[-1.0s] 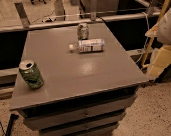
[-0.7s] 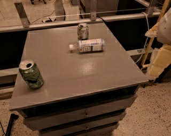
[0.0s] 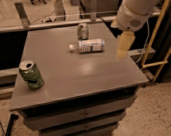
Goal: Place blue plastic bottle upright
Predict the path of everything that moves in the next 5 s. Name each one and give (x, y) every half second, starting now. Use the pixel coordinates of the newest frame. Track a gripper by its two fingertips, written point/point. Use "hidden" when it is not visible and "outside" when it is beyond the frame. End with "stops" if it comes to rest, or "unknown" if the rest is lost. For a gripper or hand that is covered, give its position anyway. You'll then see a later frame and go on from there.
clear plastic bottle with blue and white label: (88, 46) (88, 46) (88, 46) (88, 46) (88, 46) (88, 46) (87, 48) (87, 47) (91, 37) (88, 38) (84, 39)
robot gripper with yellow fingers: (120, 58)/(111, 26) (100, 55)/(90, 26) (91, 56)/(84, 29) (87, 57)/(82, 32) (87, 58)/(84, 35) (87, 57)/(85, 38) (85, 58)/(84, 42) (84, 55)/(82, 42) (87, 46)/(84, 33) (83, 46)/(80, 34) (80, 46)/(78, 34)

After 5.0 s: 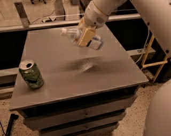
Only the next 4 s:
clear plastic bottle with blue and white label: (84, 39) (81, 40) (82, 39) (81, 39) (81, 43) (83, 46) (85, 49) (86, 50) (87, 51)
robot gripper with yellow fingers: (80, 46)/(78, 34) (79, 47)/(77, 33) (79, 46)/(78, 30) (77, 46)/(77, 30) (77, 49)/(77, 34) (78, 51)/(79, 37) (80, 53)/(82, 41) (89, 64)/(86, 38) (93, 69)/(88, 37)

